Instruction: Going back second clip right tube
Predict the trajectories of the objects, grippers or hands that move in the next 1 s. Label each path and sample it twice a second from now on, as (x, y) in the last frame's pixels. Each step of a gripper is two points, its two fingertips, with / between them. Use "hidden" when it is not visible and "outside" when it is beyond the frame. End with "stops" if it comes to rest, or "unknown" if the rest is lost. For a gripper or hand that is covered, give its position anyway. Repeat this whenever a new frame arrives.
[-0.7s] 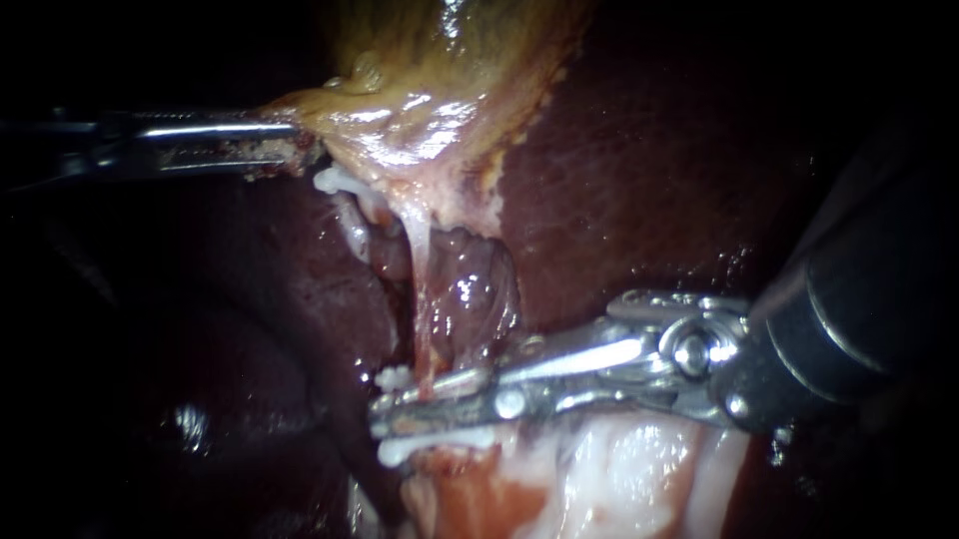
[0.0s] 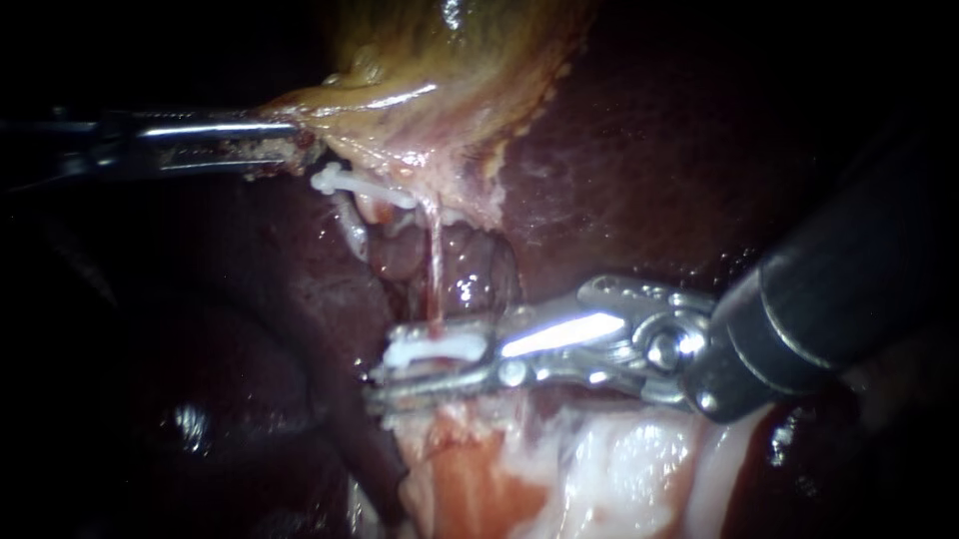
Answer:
white surgical clip: (435, 352) (466, 347) (456, 351)
right gripper: (391, 334)/(369, 401) (432, 305)/(410, 382) (528, 274)/(524, 366)

